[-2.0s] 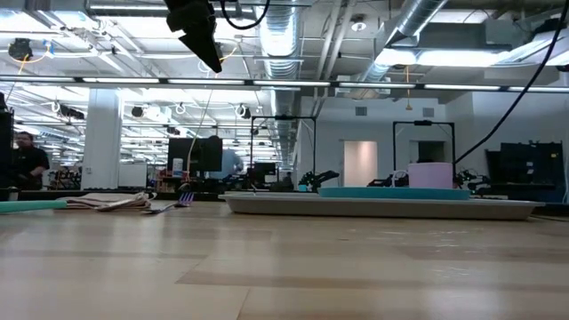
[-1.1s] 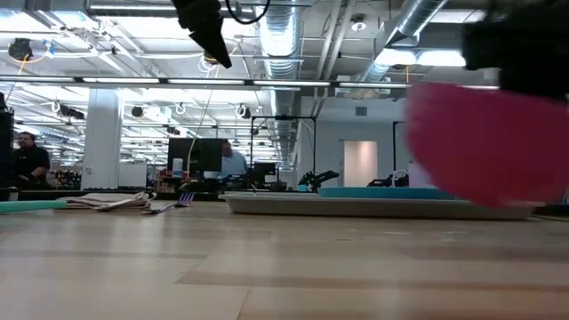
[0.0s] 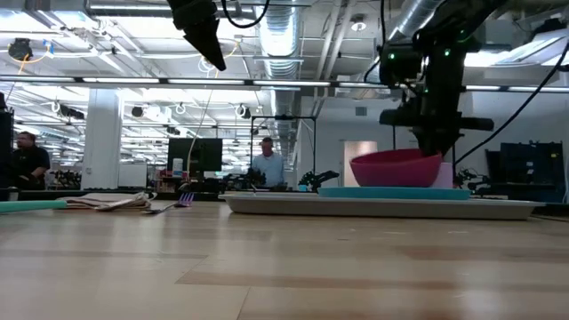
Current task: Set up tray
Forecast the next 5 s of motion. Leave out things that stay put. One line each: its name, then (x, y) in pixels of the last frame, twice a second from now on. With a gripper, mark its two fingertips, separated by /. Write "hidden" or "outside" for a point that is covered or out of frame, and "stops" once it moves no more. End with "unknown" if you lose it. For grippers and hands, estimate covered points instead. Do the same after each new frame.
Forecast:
spoon with green handle: (66, 205) (66, 205) (66, 205) (66, 205) (66, 205) (66, 205) (66, 205) (66, 205) (55, 207) stops
robot's left gripper: (224, 69)/(224, 70) (224, 69)/(224, 70) (193, 81)/(193, 83) (123, 89)/(119, 94) (103, 132)/(106, 135) (103, 146)/(114, 147) (121, 184)/(132, 189) (117, 204)/(125, 212) (107, 198)/(114, 206) (87, 177)/(91, 184) (99, 175)/(95, 184)
robot's right gripper: (428, 170)/(429, 170) (420, 178)/(428, 179) (399, 121)/(411, 125) (414, 83)/(422, 89) (412, 109)/(417, 117) (401, 84)/(408, 92) (387, 77)/(395, 83) (382, 83)/(390, 87) stops

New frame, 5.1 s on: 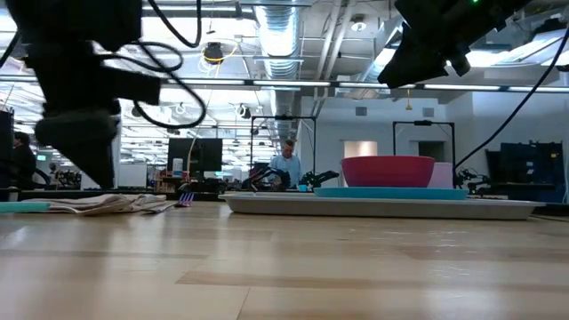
beige cloth napkin: (101, 204) (101, 204) (101, 204) (101, 204) (101, 204) (101, 204) (101, 204) (127, 190) (234, 162) (257, 150) (256, 154)
purple metal fork: (172, 205) (172, 205) (172, 205) (172, 205) (172, 205) (172, 205) (172, 205) (177, 205) (182, 205) stops
robot's left gripper: (110, 180)/(109, 189) (135, 190)/(143, 196) (123, 199)/(133, 206) (128, 202)/(139, 208) (126, 203)/(138, 209) (125, 206)/(137, 211) (109, 213)/(118, 220) (125, 204)/(125, 205) (233, 111)/(233, 111) (249, 132)/(249, 132) (250, 104)/(250, 104)

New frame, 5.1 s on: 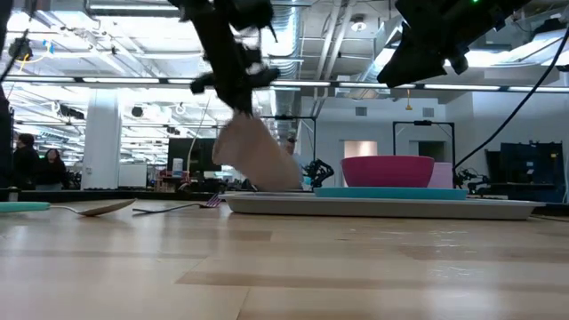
beige cloth napkin: (257, 156) (259, 169) (262, 183) (264, 194) (270, 195) (276, 197) stops
robot's left gripper: (250, 120)/(250, 120) (286, 173)/(291, 172) (273, 176)/(279, 178) (261, 207)/(262, 207) (280, 206)/(280, 206) (289, 209)/(289, 209) (285, 205)/(285, 205) (289, 203)/(289, 203) (260, 124)/(260, 124) (163, 85)/(163, 85) (60, 145)/(60, 145)

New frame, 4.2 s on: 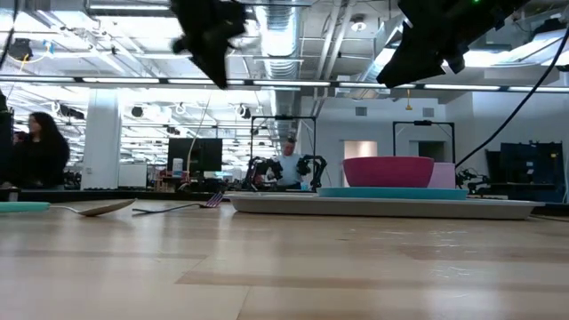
spoon with green handle: (53, 207) (53, 207) (53, 207) (53, 207) (53, 207) (63, 202) (76, 197) (190, 144) (261, 166) (273, 186) (268, 188)
robot's left gripper: (227, 90)/(227, 90) (127, 113)/(127, 113) (42, 155)/(41, 155) (69, 180)/(55, 182) (44, 212)/(25, 219) (48, 216)/(29, 223) (48, 217)/(46, 218) (203, 136)/(205, 136) (269, 160)/(272, 159) (279, 193)/(283, 191) (275, 189)/(279, 188)

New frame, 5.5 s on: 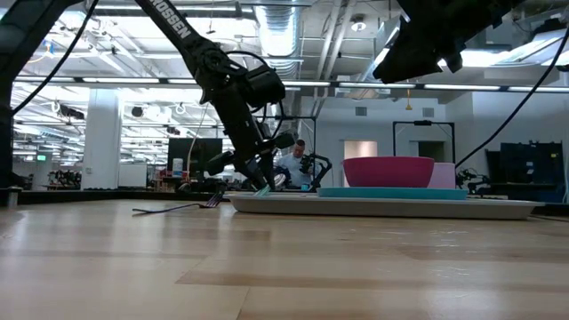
robot's left gripper: (270, 190)/(274, 189) (269, 189)/(273, 188) (268, 198)/(272, 196) (273, 195)/(280, 192) (281, 153)/(286, 148) (215, 101)/(219, 101) (197, 133)/(202, 133) (198, 152)/(202, 151) (177, 185)/(181, 183) (186, 200)/(190, 199) (192, 209)/(196, 209)
robot's right gripper: (376, 76)/(383, 81) (376, 76)/(383, 81) (376, 77)/(383, 82) (376, 77)/(383, 81) (375, 76)/(382, 80) (399, 98)/(409, 105) (515, 159)/(532, 162) (508, 176)/(529, 178) (493, 171)/(509, 170) (409, 121)/(422, 122) (395, 118)/(407, 120)

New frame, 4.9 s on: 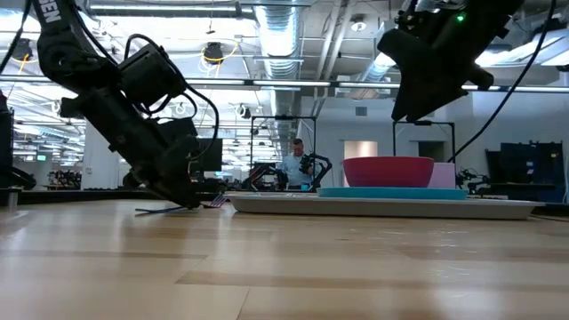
purple metal fork: (187, 205) (178, 204) (236, 140) (262, 166) (288, 191) hidden hidden hidden hidden hidden hidden
robot's left gripper: (192, 210)/(197, 209) (194, 205)/(194, 205) (254, 136)/(254, 136) (294, 160)/(294, 160) (308, 192)/(310, 191) (304, 192)/(307, 191) (289, 151)/(291, 151) (209, 99)/(211, 100) (188, 95)/(190, 97) stops
robot's right gripper: (395, 118)/(407, 120) (394, 118)/(406, 120) (391, 117)/(403, 119) (385, 113)/(397, 116) (385, 110)/(396, 112) (385, 109)/(395, 111) (408, 118)/(418, 119) (535, 143)/(556, 139) outside outside outside

